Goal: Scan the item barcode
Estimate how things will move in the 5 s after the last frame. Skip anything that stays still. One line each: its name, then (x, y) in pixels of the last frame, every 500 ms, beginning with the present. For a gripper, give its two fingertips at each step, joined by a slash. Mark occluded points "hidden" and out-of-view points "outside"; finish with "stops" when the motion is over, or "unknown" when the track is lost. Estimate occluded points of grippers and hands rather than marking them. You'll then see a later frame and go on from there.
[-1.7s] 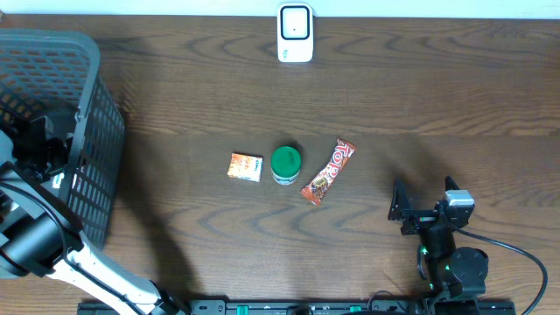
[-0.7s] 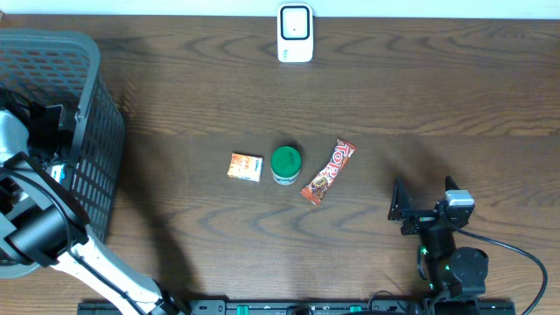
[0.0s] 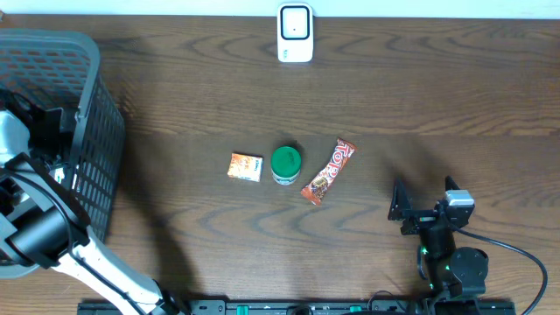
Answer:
white and blue Panadol box: (66, 170) (71, 168) (74, 167) (73, 168) (72, 168) (72, 168) (41, 139) (112, 126) (194, 156) (223, 176) (210, 183)
robot's left gripper: (64, 165)/(86, 160) (45, 156)/(69, 149) (36, 160)/(78, 145) (64, 178)/(101, 164) (69, 180)/(90, 172) (74, 180)/(93, 172) (32, 148)/(55, 138) (107, 134)/(132, 131) (205, 163)/(224, 170) (213, 188)/(229, 193) (199, 185)/(219, 184)

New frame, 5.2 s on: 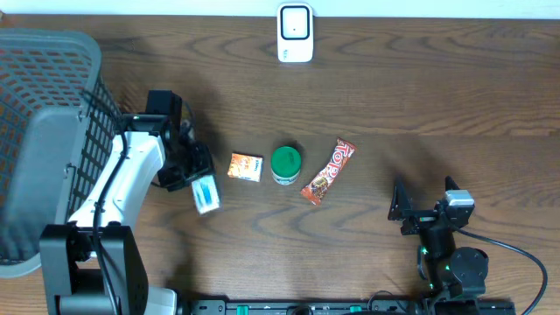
white and blue Panadol box: (201, 186) (202, 185) (202, 184) (204, 184) (212, 177) stops
robot's left gripper: (189, 181)/(212, 171) (203, 187)/(222, 163) (191, 185)/(198, 179) (173, 205)/(180, 199) (202, 200)/(208, 195) (216, 200)/(225, 193) (173, 169)/(211, 159) (126, 157)/(179, 157) (34, 142)/(102, 125) (25, 159)/(97, 139) (14, 209)/(89, 187)
robot's right gripper: (399, 178)/(443, 177) (399, 178)/(443, 177) (399, 178)/(443, 177) (399, 178)/(443, 177) (399, 178)/(443, 177) (399, 178)/(443, 177) (399, 178)/(443, 177) (399, 178)/(443, 177) (399, 178)/(444, 176) (395, 179)/(440, 175) (379, 187)/(422, 169)

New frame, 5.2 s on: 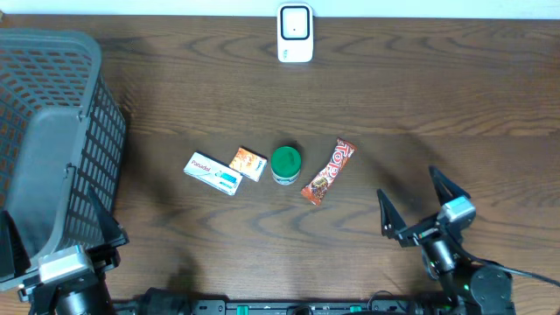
robot's left gripper: (13, 211)/(88, 188) (9, 222)/(84, 197) (18, 220)/(90, 197) (41, 211)/(111, 196) (91, 199)/(153, 200) (114, 200)/(169, 201) (122, 209)/(174, 211) (124, 213)/(176, 215) stops
robot's right gripper: (382, 190)/(428, 167) (377, 181)/(420, 162) (350, 153)/(393, 143) (271, 144)/(307, 131) (290, 144)/(329, 163) (286, 134)/(322, 164) (276, 123)/(311, 154) (270, 133)/(299, 164) (261, 148)/(290, 177) (271, 165)/(289, 181) (273, 164)/(297, 170)

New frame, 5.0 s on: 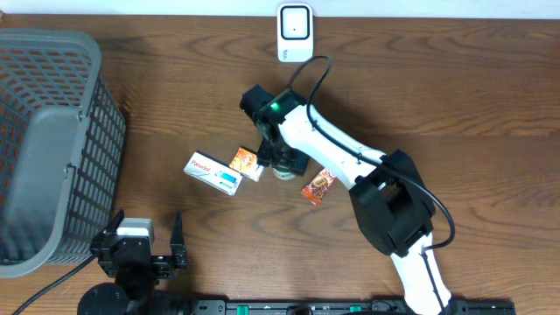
white jar with green lid: (286, 161) (290, 159) (293, 157) stops
robot's right gripper: (273, 164)/(297, 170) (280, 172)/(312, 158) (270, 157)/(313, 152) (267, 154)/(309, 157) (282, 150)/(323, 157) (278, 157)/(316, 166) (275, 155)/(312, 167) (276, 156)/(309, 166) (282, 159)/(306, 167) (285, 162)/(310, 164) (282, 168)/(320, 160)

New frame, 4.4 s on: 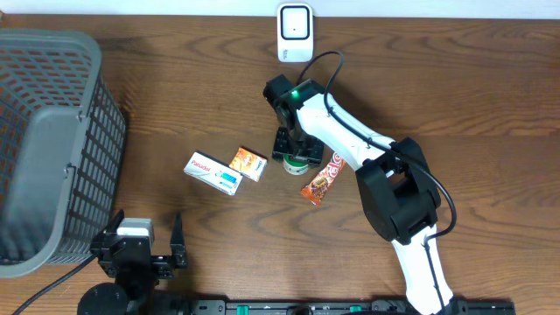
white jar with green lid: (297, 156) (297, 156) (297, 156) (297, 156) (297, 156) (298, 156) (298, 160) (297, 175) (293, 182) (290, 186) (284, 181)
robot's right gripper: (284, 161)/(309, 165) (281, 168)/(318, 158) (282, 158)/(323, 162) (281, 156)/(319, 163) (282, 156)/(315, 163) (284, 159)/(313, 165) (285, 164)/(310, 168) (282, 180)/(307, 187) (275, 187)/(298, 196) (271, 189)/(292, 199) (269, 187)/(289, 197)

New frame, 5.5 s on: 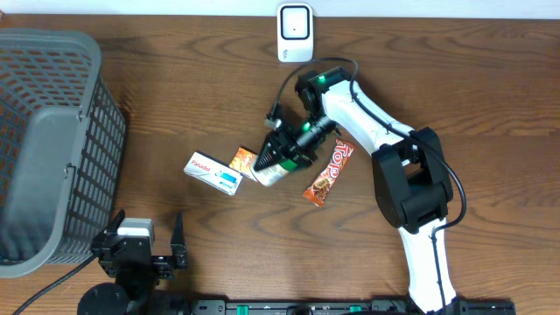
white jar with green lid: (275, 167) (259, 95) (265, 47) hidden hidden hidden hidden (437, 89) (503, 131) (512, 161) (510, 165)
robot's right gripper: (256, 168)/(272, 173) (235, 94)/(251, 92) (258, 31)/(282, 23) (269, 6)/outside (280, 12)/(304, 7) (285, 27)/(309, 20) (341, 39)/(370, 33) (430, 87)/(458, 94) (496, 129)/(518, 146) (502, 151)/(522, 171) (500, 143)/(529, 174)

